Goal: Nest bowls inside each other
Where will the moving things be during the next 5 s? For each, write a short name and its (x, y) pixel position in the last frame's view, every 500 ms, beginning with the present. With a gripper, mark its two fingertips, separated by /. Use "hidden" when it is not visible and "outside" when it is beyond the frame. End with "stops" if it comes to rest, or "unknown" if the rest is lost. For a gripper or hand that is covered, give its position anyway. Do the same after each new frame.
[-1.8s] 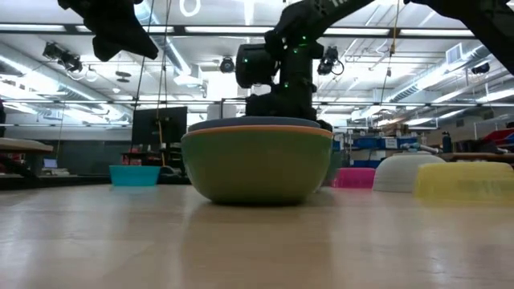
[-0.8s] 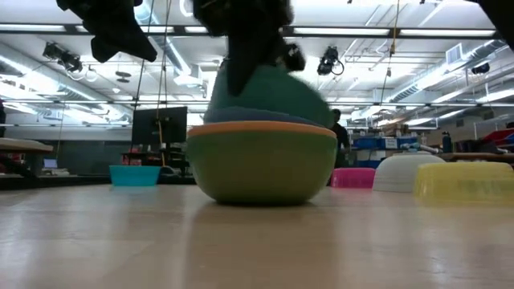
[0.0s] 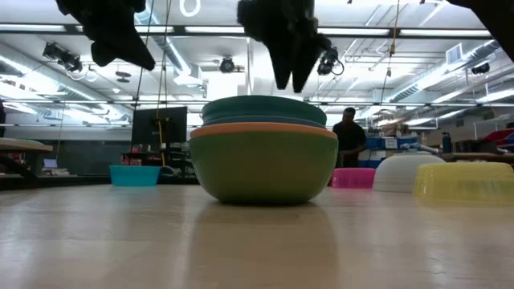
white bowl: (411, 173) (411, 173) (411, 173) (411, 173) (411, 173) (411, 173) (369, 173) (317, 172) (306, 172) (309, 172) hidden
translucent pink bowl: (354, 178) (354, 178) (354, 178) (354, 178) (354, 178) (354, 178) (350, 178) (344, 177) stops
robot's left gripper: (153, 69)/(154, 66) (174, 71)/(176, 67) (233, 73)/(236, 67) (287, 90)/(290, 86) (283, 102)/(287, 98) (279, 106)/(281, 102) (261, 125)/(264, 121) (267, 164)/(270, 160) (261, 175)/(265, 171) (267, 184)/(271, 181) (270, 177)/(274, 172)
robot's right gripper: (285, 89)/(298, 93) (333, 101)/(348, 99) (404, 109)/(424, 108) (435, 126)/(436, 126) (427, 143)/(427, 143) (456, 165)/(456, 165) (405, 184)/(405, 184) (354, 177)/(354, 177) (360, 175)/(360, 175) (351, 187)/(351, 187) (322, 182)/(322, 182)

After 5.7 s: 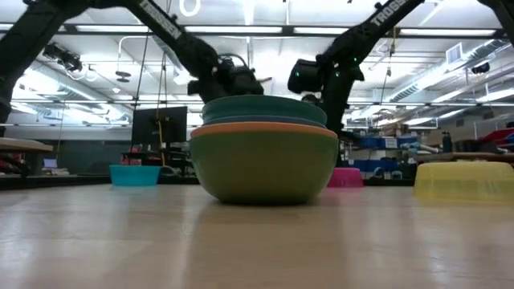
white bowl: hidden (278, 107) (267, 83) (207, 138) (168, 171) (167, 171) (167, 171) (200, 171) (232, 171) hidden hidden
translucent cyan bowl: (135, 175) (135, 175) (135, 175) (124, 175) (117, 175) stops
robot's left gripper: (256, 156)/(259, 150) (242, 118)/(244, 112) (263, 68)/(264, 63) (261, 43)/(262, 37) (199, 78)/(201, 78) (154, 141)/(157, 142) (141, 152)/(144, 154) (165, 177)/(168, 177) (205, 170)/(208, 168) (240, 165)/(242, 162) (228, 168)/(231, 166)
robot's right gripper: (306, 167)/(306, 167) (294, 123)/(294, 123) (300, 105)/(300, 105) (285, 65)/(285, 65) (284, 85)/(284, 85) (278, 102)/(278, 102) (281, 105)/(281, 105) (290, 111)/(290, 111) (318, 137)/(318, 137) (330, 161)/(330, 161) (326, 166)/(326, 166)

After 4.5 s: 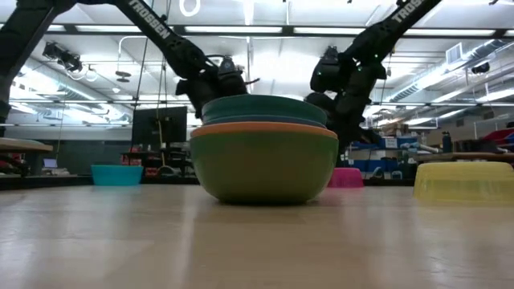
white bowl: hidden hidden hidden hidden hidden hidden hidden hidden (271, 104) (269, 89) (265, 77)
robot's left gripper: (240, 165)/(242, 162) (228, 168)/(231, 166) (227, 177)/(229, 176) (239, 171)/(241, 169) (237, 168)/(239, 166) (242, 159)/(243, 157) (240, 150)/(241, 148) (240, 134)/(241, 131) (235, 116)/(236, 113) (227, 97)/(228, 94) (220, 85)/(221, 81)
robot's right gripper: (330, 161)/(330, 161) (326, 166)/(326, 166) (304, 186)/(304, 186) (292, 181)/(292, 181) (288, 173)/(288, 173) (294, 164)/(294, 164) (293, 156)/(293, 156) (293, 139)/(293, 139) (292, 125)/(292, 125) (290, 110)/(290, 110) (292, 103)/(292, 103)

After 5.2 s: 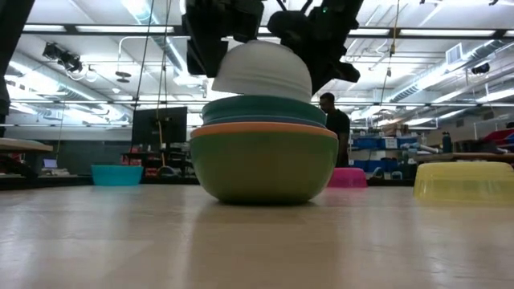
white bowl: (263, 72) (260, 79) (257, 86) (250, 77) (247, 67) (254, 76) (260, 87) (261, 96) (262, 111) stops
robot's left gripper: (218, 82)/(219, 77) (230, 92)/(230, 88) (206, 107)/(206, 105) (197, 93)/(196, 87) (191, 81)/(188, 69) (200, 68)/(197, 55) (181, 92)/(178, 86) (199, 66)/(199, 58) (173, 60)/(176, 59) (134, 123)/(140, 127) (111, 149)/(116, 154)
robot's right gripper: (294, 100)/(294, 100) (304, 103)/(304, 103) (296, 98)/(296, 98) (290, 92)/(294, 95) (290, 68)/(295, 75) (316, 63)/(321, 70) (331, 73)/(336, 77) (296, 53)/(302, 60) (288, 114)/(295, 118) (279, 65)/(286, 70) (283, 59)/(289, 63)

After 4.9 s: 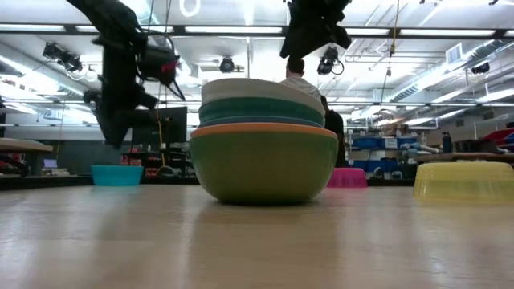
translucent cyan bowl: (117, 175) (118, 175) (119, 174) (165, 122) (222, 58) (234, 59) hidden hidden hidden hidden hidden
robot's left gripper: (111, 144)/(117, 149) (114, 161)/(119, 166) (121, 185)/(122, 186) (183, 98)/(183, 98) (225, 39)/(225, 39) (245, 53)/(244, 50) (279, 6)/outside (265, 54)/(271, 48) (265, 78)/(273, 73) (291, 110)/(297, 98) (319, 110)/(323, 95)
robot's right gripper: (283, 58)/(288, 62) (282, 59)/(288, 63) (281, 58)/(287, 62) (302, 50)/(307, 54) (338, 55)/(343, 58) (345, 73)/(350, 75) (343, 114)/(352, 114) (342, 141)/(352, 141) (347, 146)/(361, 150) (339, 147)/(351, 151) (342, 164)/(355, 168)

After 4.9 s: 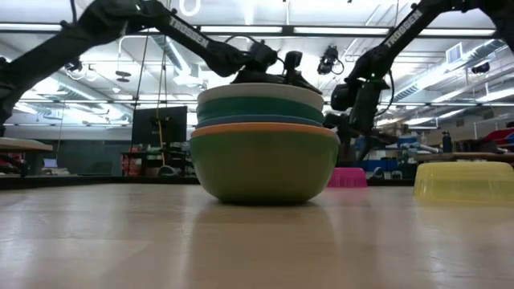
robot's left gripper: (317, 108)/(322, 93) (305, 131)/(311, 118) (293, 139)/(299, 125) (270, 116)/(274, 105) (288, 140)/(294, 128) (301, 152)/(306, 143) (314, 160)/(316, 156) (313, 161)/(313, 161) (314, 162)/(314, 162) (354, 65)/(354, 65) (374, 104)/(375, 104)
robot's right gripper: (344, 162)/(356, 166) (345, 171)/(358, 175) (339, 165)/(351, 170) (339, 104)/(347, 107) (361, 144)/(371, 149) (356, 166)/(360, 167) (351, 160)/(351, 160) (369, 164)/(369, 164) (371, 164)/(371, 164) (387, 142)/(387, 142) (447, 132)/(447, 132)

